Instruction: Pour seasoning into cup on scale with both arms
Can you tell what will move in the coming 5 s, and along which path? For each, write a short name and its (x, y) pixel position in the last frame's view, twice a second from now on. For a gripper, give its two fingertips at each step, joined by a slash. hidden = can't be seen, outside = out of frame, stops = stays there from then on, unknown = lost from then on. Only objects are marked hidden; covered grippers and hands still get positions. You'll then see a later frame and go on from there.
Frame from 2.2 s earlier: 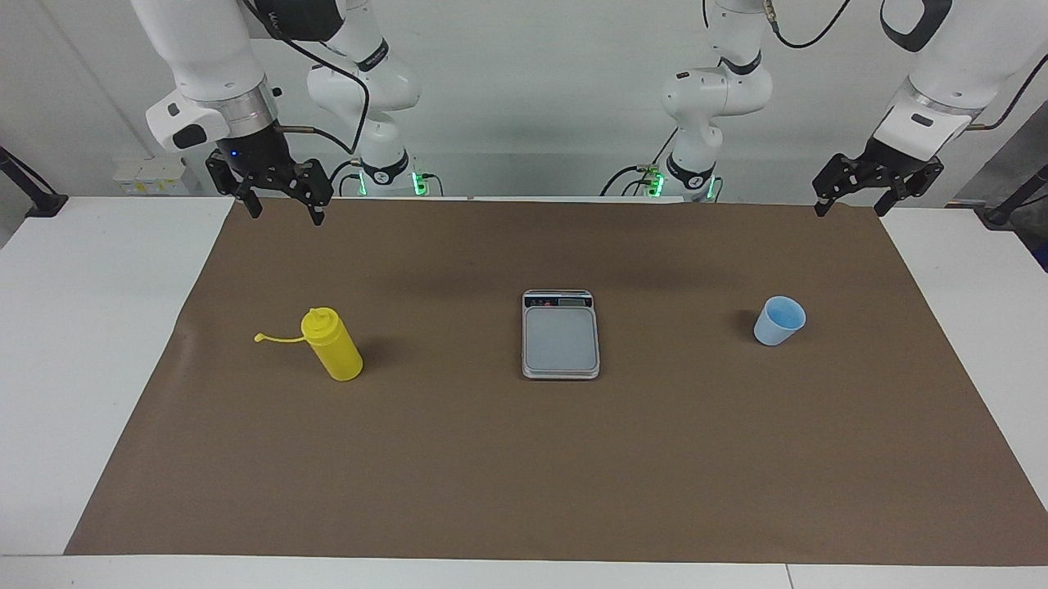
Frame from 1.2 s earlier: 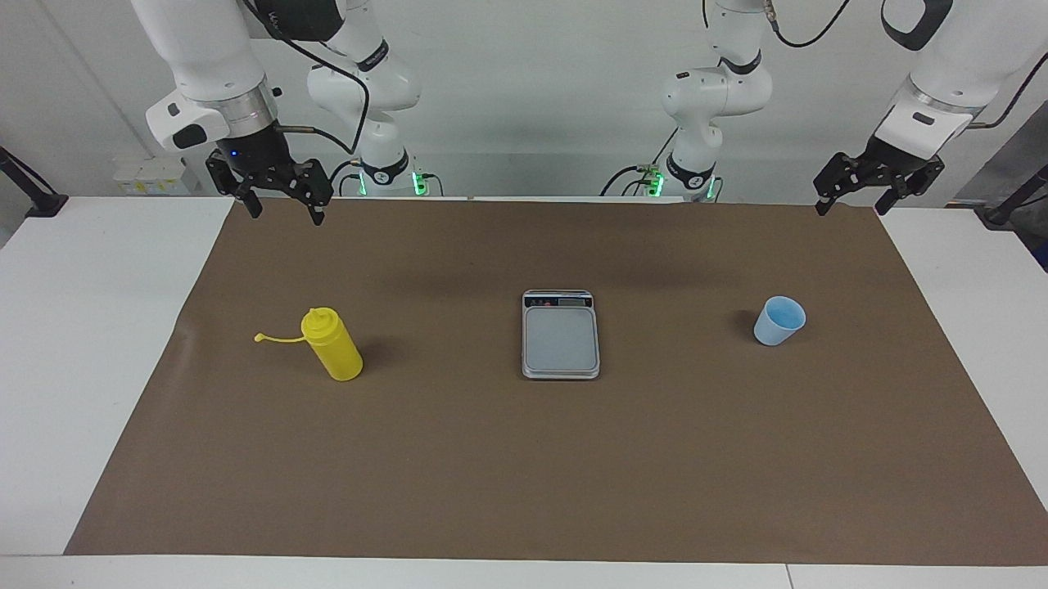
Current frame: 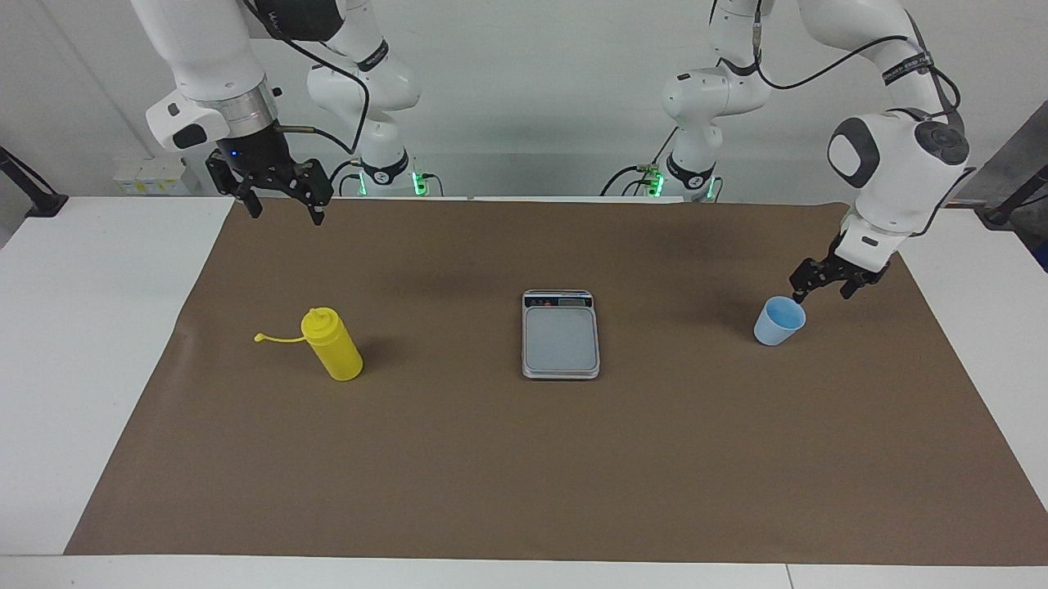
light blue plastic cup: (780, 321) (780, 321) (780, 321) (780, 321) (780, 321) (780, 321) (780, 319) (777, 319) (770, 321) (692, 330) (655, 323)
robot's left gripper: (800, 299)/(844, 294) (794, 309)/(836, 303) (788, 311)/(829, 306) (781, 315)/(820, 310) (782, 317)/(815, 313) (784, 319)/(804, 316) (790, 319)/(797, 318) (789, 320)/(792, 320) (762, 329)/(764, 329) (702, 330)/(704, 330) (665, 320)/(667, 320)

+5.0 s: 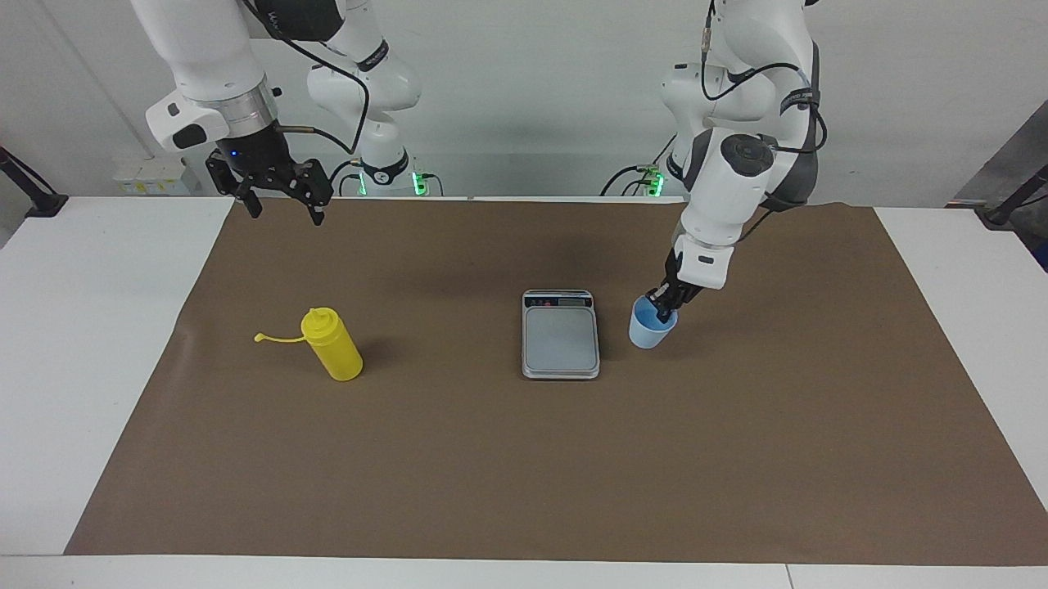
light blue plastic cup: (652, 322) (614, 327) (576, 324) (561, 321) stops
robot's left gripper: (662, 320)/(663, 320) (624, 325)/(626, 324) (586, 321)/(588, 321) (569, 318)/(571, 317) (569, 323)/(571, 322) (568, 327)/(575, 323) (565, 332)/(583, 320) (576, 329)/(597, 314) (629, 331)/(648, 313) (700, 321)/(724, 305) (755, 303)/(783, 292)
robot's right gripper: (258, 213)/(316, 220) (258, 213)/(316, 220) (258, 213)/(316, 220) (258, 213)/(316, 220) (258, 213)/(316, 220) (258, 213)/(316, 220) (258, 213)/(316, 220) (258, 213)/(316, 220) (259, 212)/(317, 219) (248, 231)/(308, 230) (243, 254)/(299, 240)

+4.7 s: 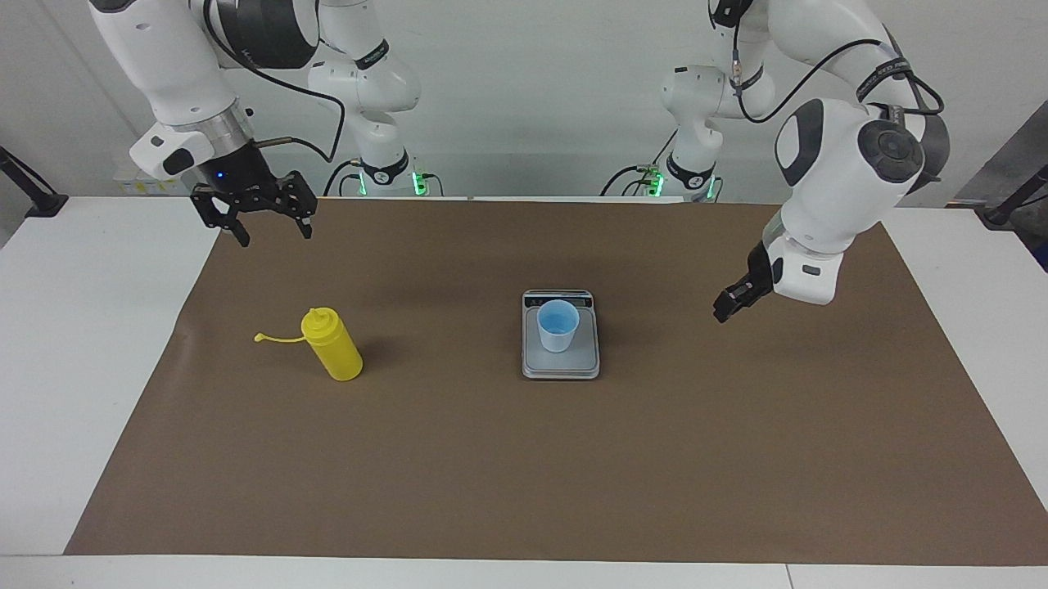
robot's left gripper: (723, 317)/(748, 303) (773, 295)/(802, 286) (802, 280)/(834, 273) (808, 256)/(845, 250) (809, 236)/(851, 231) (816, 227)/(866, 221) stops
robot's right gripper: (248, 241)/(306, 234) (244, 260)/(299, 243) (246, 283)/(297, 258) (258, 296)/(305, 267) (261, 317)/(306, 286) (278, 342)/(318, 308) (286, 353)/(325, 318) (306, 364)/(341, 329) (327, 367)/(360, 331) (335, 365)/(358, 339) (338, 364)/(357, 344)

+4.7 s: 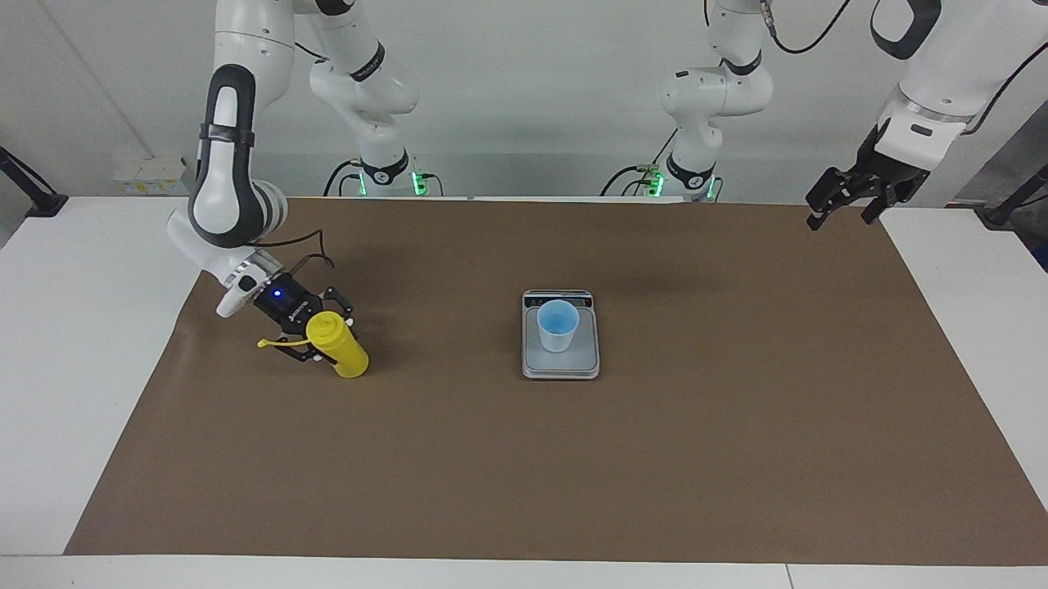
yellow squeeze bottle: (337, 344) (353, 340) (368, 337) (388, 333) (430, 325) (450, 322) (465, 329) (475, 330) (482, 330) (488, 326) (492, 323)
robot's right gripper: (337, 364)/(358, 341) (348, 365)/(367, 344) (363, 358)/(382, 337) (393, 351)/(411, 330) (429, 343)/(442, 325) (446, 340)/(458, 324) (465, 349)/(472, 336) (479, 348)/(482, 336) (486, 347)/(486, 339) (484, 344)/(481, 338) (496, 335)/(491, 333)

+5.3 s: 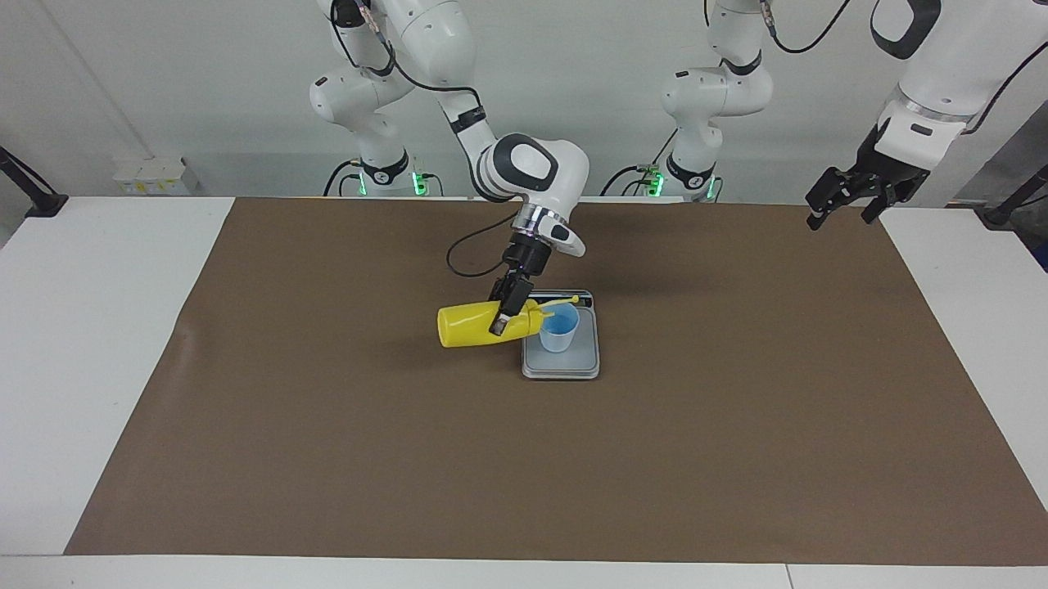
yellow squeeze bottle: (490, 324) (487, 322) (486, 321) (484, 309) (469, 304) (442, 310) (411, 317) (372, 327) (347, 335) (346, 348) (349, 350)
robot's right gripper: (492, 336)/(486, 334) (491, 335)/(485, 335) (489, 333)/(485, 333) (480, 317)/(485, 317) (459, 315)/(473, 312) (425, 328)/(446, 320) (398, 339)/(421, 328) (345, 350)/(367, 334) (351, 361)/(371, 345) stops

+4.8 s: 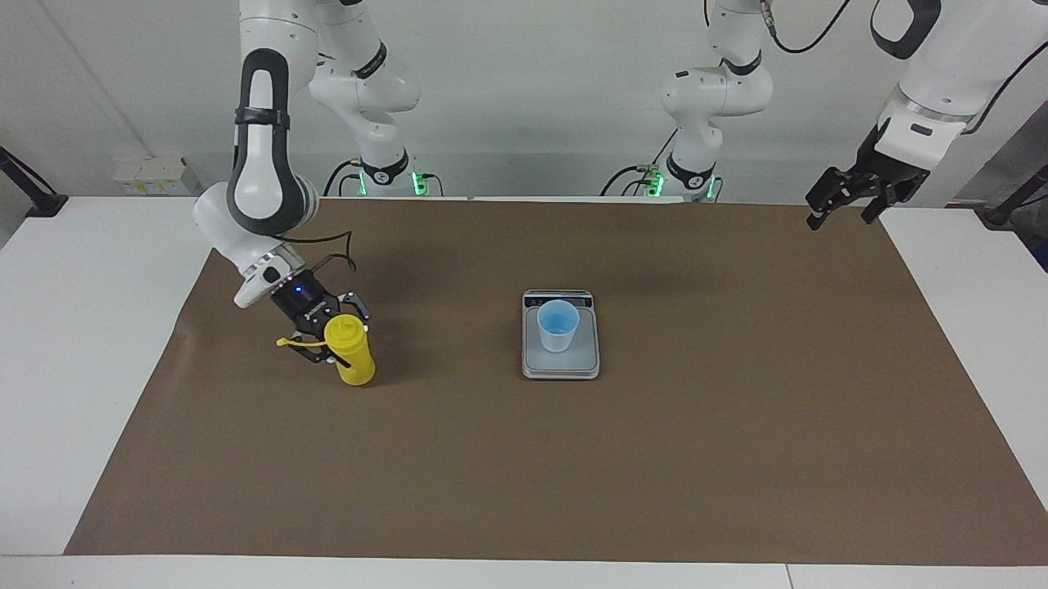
robot's right gripper: (350, 367)/(369, 350) (336, 371)/(373, 338) (336, 370)/(374, 337) (329, 367)/(366, 334) (297, 360)/(334, 329) (258, 351)/(297, 322) (229, 341)/(271, 313) (211, 325)/(258, 298) (223, 297)/(276, 276) (232, 266)/(290, 260) (243, 233)/(301, 238)

